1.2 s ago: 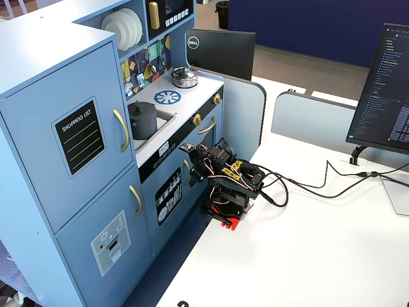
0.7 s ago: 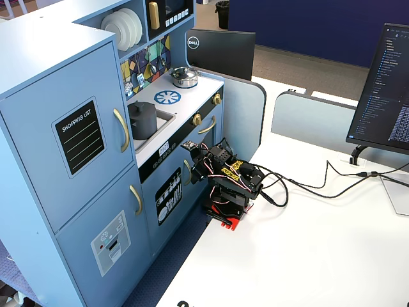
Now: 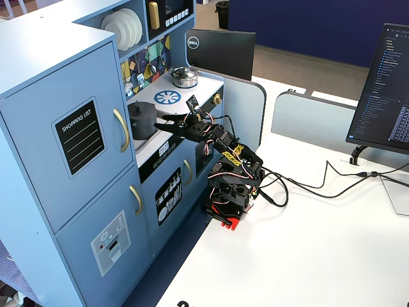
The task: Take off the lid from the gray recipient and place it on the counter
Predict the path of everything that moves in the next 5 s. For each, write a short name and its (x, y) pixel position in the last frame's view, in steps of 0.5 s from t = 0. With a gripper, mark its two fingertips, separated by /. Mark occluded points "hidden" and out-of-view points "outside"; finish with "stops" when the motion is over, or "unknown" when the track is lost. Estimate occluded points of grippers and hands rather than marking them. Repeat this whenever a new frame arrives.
gray round lid with knob: (141, 110) (141, 110) (141, 110) (141, 110) (144, 107) (152, 98) (163, 89) (175, 93) (179, 100) (179, 104) (179, 105)
black robot gripper: (154, 125)/(162, 117) (146, 118)/(155, 109) (140, 114)/(149, 105) (136, 113)/(143, 105) (137, 109)/(143, 102) (146, 99)/(151, 93) (158, 90)/(161, 85) (170, 94)/(173, 89) (174, 101)/(177, 96) (174, 105)/(177, 99) (174, 105)/(181, 100)

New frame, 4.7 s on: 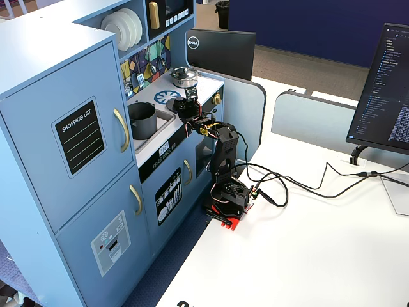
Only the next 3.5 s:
black robot gripper: (174, 106)/(178, 100) (174, 105)/(184, 100) (174, 105)/(188, 100) (183, 124)/(190, 118) (190, 154)/(189, 149) (192, 186)/(187, 184) stops

